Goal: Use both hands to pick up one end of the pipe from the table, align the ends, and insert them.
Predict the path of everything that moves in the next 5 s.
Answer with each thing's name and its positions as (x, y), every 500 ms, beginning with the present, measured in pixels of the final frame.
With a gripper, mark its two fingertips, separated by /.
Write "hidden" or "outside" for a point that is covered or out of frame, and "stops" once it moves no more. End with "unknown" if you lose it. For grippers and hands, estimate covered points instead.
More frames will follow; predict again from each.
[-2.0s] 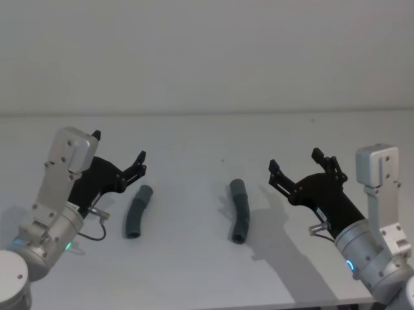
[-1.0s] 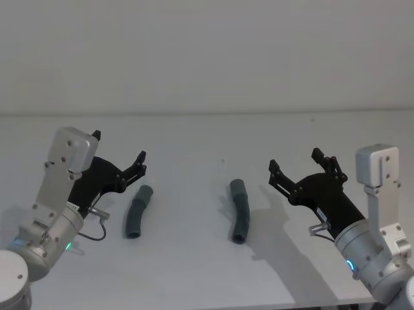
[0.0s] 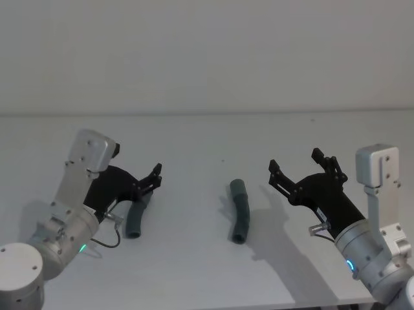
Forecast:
gray pipe with white connector: (140, 207) (140, 207) (140, 207) (140, 207) (140, 207) (140, 207) (140, 207) (140, 207) (148, 209) (149, 211) (158, 194)
robot's left gripper: (120, 147)/(159, 167) (128, 171)/(166, 188) (125, 176)/(164, 191) (124, 165)/(165, 179) (116, 185)/(157, 193) (117, 190)/(157, 198) (127, 190)/(166, 201) (131, 191)/(165, 204) (144, 197)/(160, 205) (148, 199)/(161, 206) (158, 183)/(169, 191)

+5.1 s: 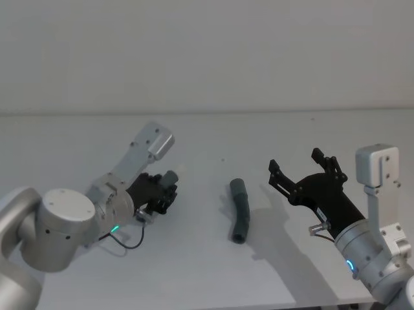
gray pipe with white connector: (160, 191) (170, 181) (173, 183) (162, 193) (145, 208) (129, 223) (113, 227) (100, 231) (97, 231) stops
robot's left gripper: (161, 178)/(173, 187) (174, 166)/(184, 177) (181, 168)/(189, 181) (179, 181)/(182, 195) (167, 198)/(167, 213) (149, 216)/(142, 230) (129, 226)/(118, 239) (121, 228)/(110, 242) (119, 229)/(106, 242) stops
robot's right gripper: (272, 162)/(314, 150) (272, 162)/(314, 150) (272, 162)/(314, 150) (272, 162)/(314, 150) (272, 162)/(314, 150) (272, 163)/(313, 151) (248, 177)/(288, 162) (220, 189)/(258, 172) (215, 193)/(252, 176) (223, 202)/(259, 186) (229, 203)/(258, 191)

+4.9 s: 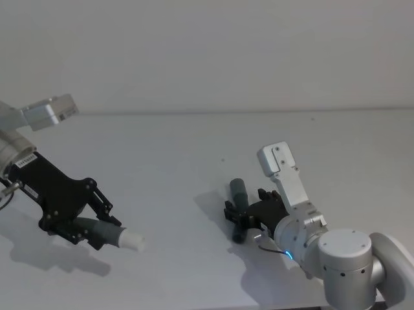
gray pipe with open socket: (241, 211) (243, 211) (241, 216) (239, 221) stops
robot's right gripper: (227, 204)/(259, 191) (233, 197)/(249, 191) (232, 203)/(239, 200) (232, 204)/(234, 203) (237, 182)/(238, 181) (243, 164)/(255, 154) (238, 178)/(265, 156) (231, 188)/(267, 168) (225, 202)/(259, 181) (225, 221)/(256, 197) (220, 227)/(251, 203)

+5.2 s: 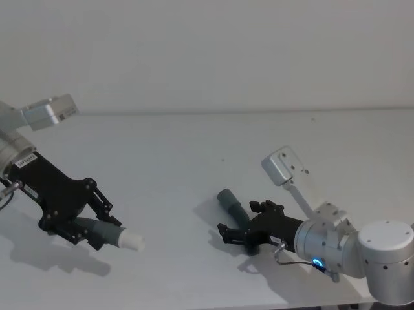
gray pipe with white connector: (95, 231) (95, 231) (95, 231) (95, 231) (95, 231) (99, 230) (104, 228) (125, 222) (149, 218) (163, 217) (169, 216)
gray pipe with open socket: (241, 220) (241, 220) (242, 219) (243, 213) (246, 203) (249, 193) (253, 183) (274, 190) (300, 203) (309, 210) (306, 212)
robot's left gripper: (118, 229)/(105, 242) (118, 229)/(105, 242) (118, 230)/(105, 242) (118, 229)/(105, 242) (118, 229)/(105, 242) (118, 229)/(105, 242) (124, 226)/(112, 239) (142, 211)/(135, 223) (166, 209)/(160, 220) (187, 219)/(180, 230) (195, 219)/(188, 230)
robot's right gripper: (220, 228)/(250, 204) (222, 228)/(252, 207) (229, 222)/(246, 210) (237, 217)/(244, 212) (238, 205)/(245, 199) (236, 189)/(242, 181) (242, 184)/(246, 174) (264, 191)/(265, 179) (298, 208)/(297, 196) (309, 214)/(308, 202) (306, 216)/(306, 204)

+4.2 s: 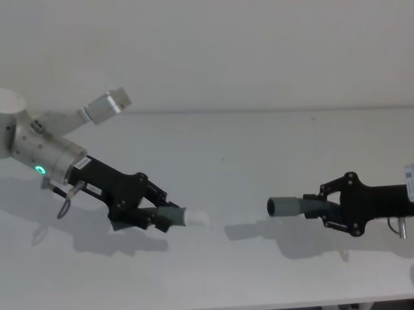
gray pipe with white connector: (159, 217) (165, 216) (172, 216) (177, 215) (179, 214) (181, 213) (183, 211) (186, 209) (189, 209) (191, 209) (193, 210)
gray pipe with open socket: (310, 209) (308, 211) (305, 213) (302, 214) (294, 211) (288, 208) (283, 205) (281, 205) stops
robot's left gripper: (176, 213)/(170, 225) (191, 220)/(185, 231) (195, 216)/(189, 227) (195, 210)/(190, 222) (196, 210)/(192, 221) (198, 208)/(194, 220) (200, 207)/(196, 219) (202, 205)/(198, 216) (203, 204)/(200, 216) (206, 204)/(203, 216) (208, 205)/(204, 216)
robot's right gripper: (304, 212)/(303, 200) (309, 214)/(308, 202) (304, 217)/(303, 205) (295, 218)/(294, 206) (287, 214)/(286, 202) (281, 211)/(280, 200) (276, 208)/(275, 196) (273, 207)/(272, 196) stops

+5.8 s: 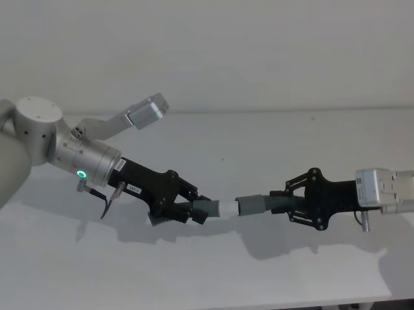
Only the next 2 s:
gray pipe with white connector: (196, 210) (197, 209) (199, 209) (202, 209) (205, 208)
robot's left gripper: (210, 206)/(207, 217) (210, 205)/(207, 216) (212, 204)/(210, 215) (216, 204)/(214, 215) (218, 203)/(216, 214)

